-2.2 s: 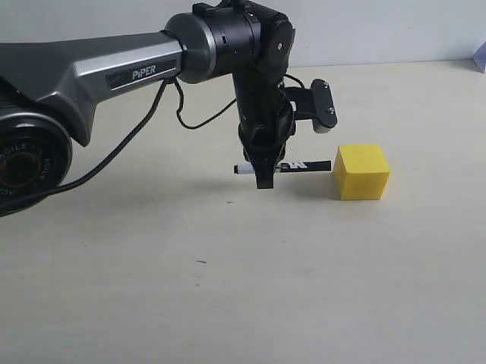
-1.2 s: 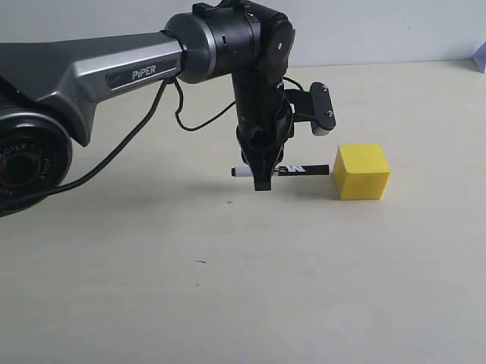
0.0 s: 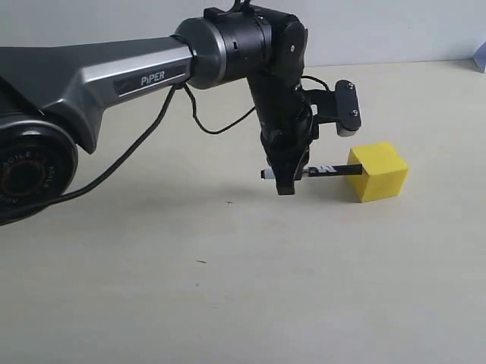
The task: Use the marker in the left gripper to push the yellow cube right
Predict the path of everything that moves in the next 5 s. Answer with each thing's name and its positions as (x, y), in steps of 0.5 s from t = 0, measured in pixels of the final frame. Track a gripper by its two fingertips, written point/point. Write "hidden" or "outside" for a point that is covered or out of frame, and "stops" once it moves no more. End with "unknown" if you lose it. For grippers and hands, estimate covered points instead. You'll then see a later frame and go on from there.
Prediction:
black and white marker: (311, 171) (299, 164) (294, 163) (298, 158) (306, 153) (309, 160) (311, 168) (275, 134) (243, 141) (229, 174) (227, 202)
yellow cube: (377, 171) (377, 171) (385, 171) (397, 171) (409, 171) (413, 172) stops
robot's left gripper: (295, 168)/(295, 178) (275, 157)/(277, 168) (291, 160)/(293, 171) (305, 158)/(306, 170) (293, 151)/(295, 162) (335, 172)/(335, 185) (297, 164)/(298, 176) (253, 148)/(260, 159) (223, 138)/(236, 143) (202, 209)/(217, 210) (224, 220)/(238, 219)

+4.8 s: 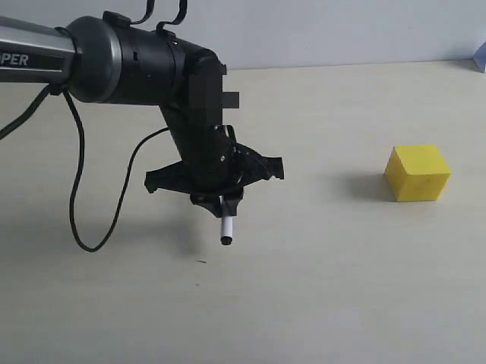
black and white marker: (226, 197) (229, 209) stops
robot's left gripper: (221, 214)/(235, 213) (225, 220)/(238, 218) (226, 219)/(239, 218) (226, 219)/(239, 218) (224, 218)/(249, 215) (219, 199)/(245, 195) (242, 143)/(243, 143) (237, 119)/(238, 119) (224, 101)/(225, 101) (95, 158)/(95, 158) outside

